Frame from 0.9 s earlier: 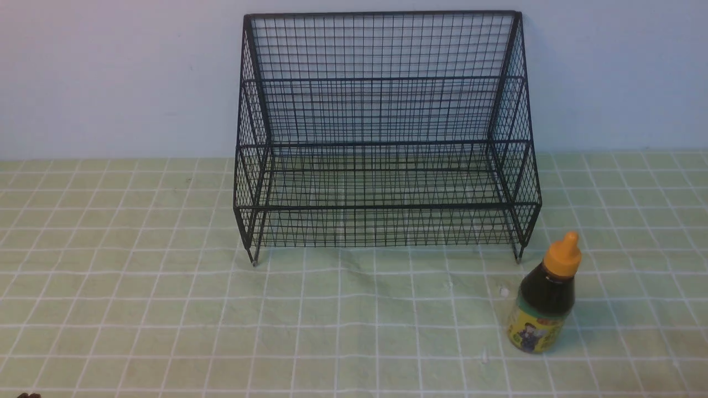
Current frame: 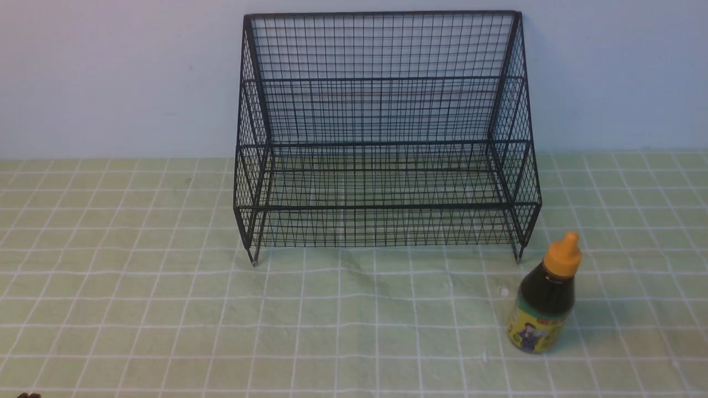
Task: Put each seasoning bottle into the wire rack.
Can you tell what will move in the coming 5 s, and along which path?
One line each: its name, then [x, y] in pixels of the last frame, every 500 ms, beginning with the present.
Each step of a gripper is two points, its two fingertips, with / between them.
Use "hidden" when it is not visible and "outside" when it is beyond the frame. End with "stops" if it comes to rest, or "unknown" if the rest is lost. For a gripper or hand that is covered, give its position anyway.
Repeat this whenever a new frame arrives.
dark sauce bottle with orange cap: [544, 298] [544, 298] [544, 298] [544, 298] [547, 293] [550, 267] [526, 236] [501, 206] [481, 181] stops
robot's right gripper: outside outside [680, 163]/[680, 163] [569, 219]/[597, 213] [536, 267]/[580, 258] [559, 181]/[589, 173] [518, 67]/[547, 60] [479, 146]/[504, 139] [485, 92]/[536, 81] outside outside

